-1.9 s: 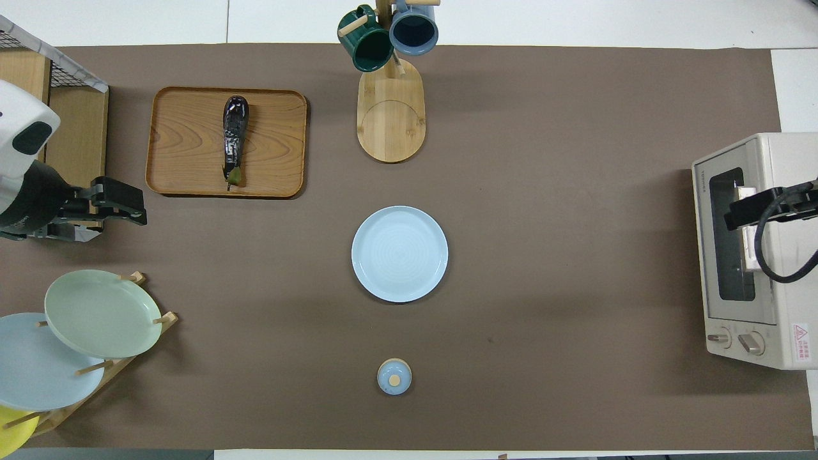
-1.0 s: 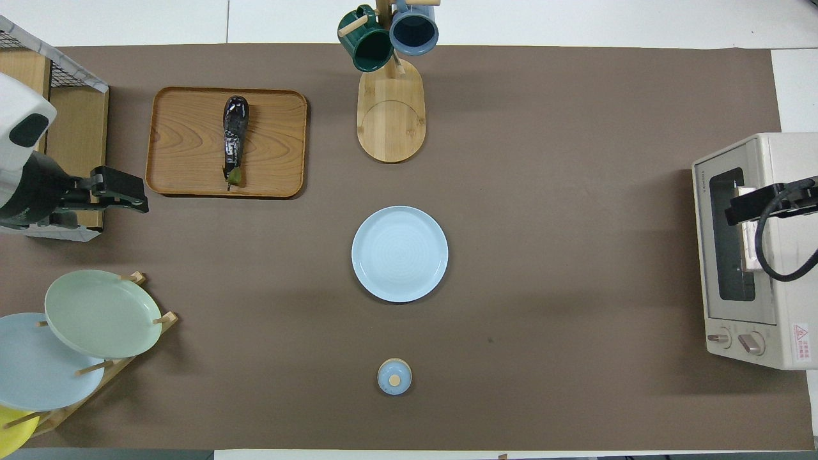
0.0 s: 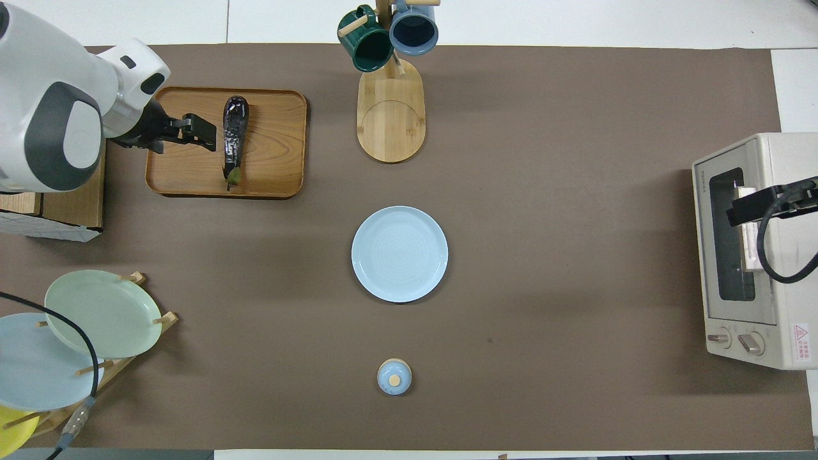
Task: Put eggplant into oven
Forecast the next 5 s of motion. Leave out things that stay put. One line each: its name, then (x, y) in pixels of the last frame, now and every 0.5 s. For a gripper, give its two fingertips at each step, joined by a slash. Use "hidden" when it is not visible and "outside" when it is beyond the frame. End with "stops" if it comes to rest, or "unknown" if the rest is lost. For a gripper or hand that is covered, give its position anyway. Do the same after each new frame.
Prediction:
dark purple eggplant: (235, 139) (235, 139) (235, 139) (235, 139) (246, 147) (301, 193) (388, 252) (405, 266) stops
oven door with glass window: (734, 233) (734, 233) (734, 233) (734, 233) (734, 233) (734, 233) (729, 233) (702, 234) (678, 237) (665, 240) (663, 240)
robot's left gripper: (206, 142)/(157, 145) (238, 133)/(194, 130) (246, 141)/(204, 136) (239, 143)/(222, 140) (247, 144)/(232, 144) (300, 190)/(283, 191) (397, 249)/(382, 251) (413, 267)/(398, 269) (405, 250)/(375, 255) (303, 173)/(251, 187) (188, 160)/(130, 172)
robot's right gripper: (798, 206)/(735, 217) (766, 207)/(759, 209) (750, 209)/(749, 209) (746, 217)/(745, 217) (744, 228)/(743, 228) (746, 231)/(745, 231) (737, 231)/(737, 231) (666, 231)/(665, 231) (631, 223)/(630, 223) (611, 226)/(611, 226) (597, 223)/(597, 223)

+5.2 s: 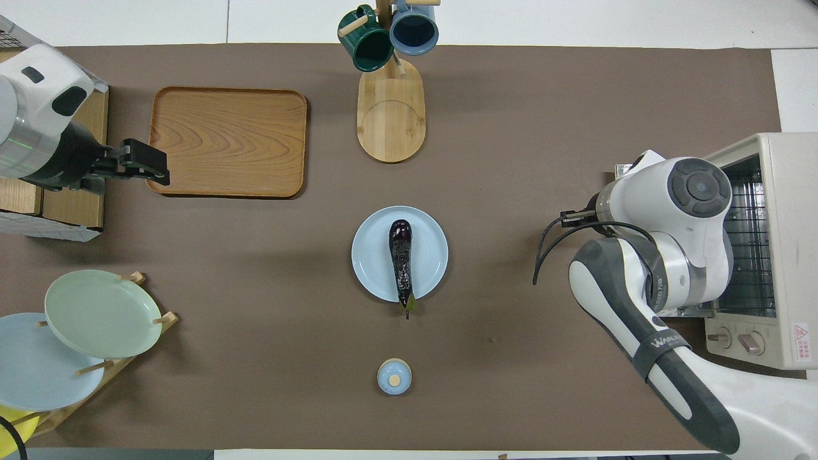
dark purple eggplant: (401, 262) (401, 262) (401, 262) (401, 262) (401, 262) (404, 263) (456, 256) (563, 237) (636, 229) hidden hidden
light blue plate: (400, 254) (400, 254) (400, 254) (400, 254) (400, 255) (403, 257) (455, 258) (561, 243) (633, 238) hidden hidden
robot's left gripper: (162, 173)/(102, 183) (160, 218)/(97, 226) (146, 226)/(76, 231) (146, 220)/(77, 226) (151, 224)/(82, 229) (156, 224)/(88, 230) (152, 224)/(85, 230) stops
robot's right gripper: (577, 221)/(576, 221) (510, 210)/(490, 211) (388, 240)/(371, 241) (355, 257)/(341, 259) (360, 271)/(347, 273) (367, 271)/(365, 272) (408, 269)/(407, 270) (523, 234)/(522, 234) (617, 239)/(616, 239) (666, 231)/(665, 232) (685, 242)/(684, 242)

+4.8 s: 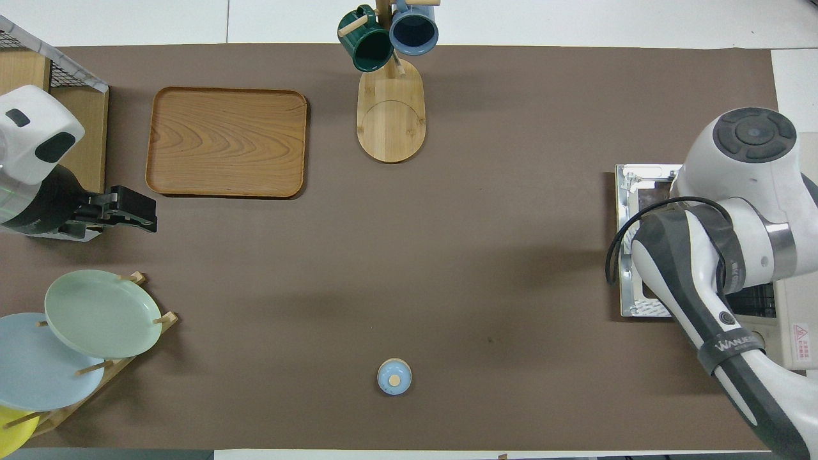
light blue plate: hidden hidden hidden hidden (743, 235) (743, 235) (743, 235) (747, 235) (754, 235) hidden (775, 235)
oven door with glass window: (662, 240) (662, 240) (662, 240) (662, 240) (662, 240) (662, 240) (662, 240) (668, 239) (682, 236) (702, 234) (731, 233)
robot's right gripper: (683, 234)/(682, 234) (688, 247)/(686, 247) (692, 247)/(681, 249) (637, 217)/(637, 217) (599, 222)/(598, 222) (597, 234)/(597, 234) (605, 233)/(605, 233) (615, 232)/(614, 232) (655, 224)/(655, 224) (720, 220)/(719, 221) (751, 236)/(751, 236)

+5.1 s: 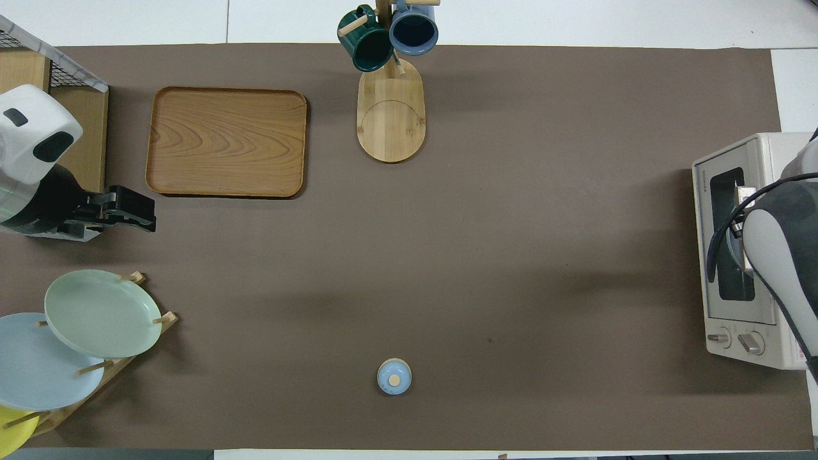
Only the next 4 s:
robot's right gripper: (754, 236)/(754, 236) (777, 220)/(777, 220) (776, 207)/(756, 211) (811, 196)/(741, 208) (804, 207)/(731, 218) stops

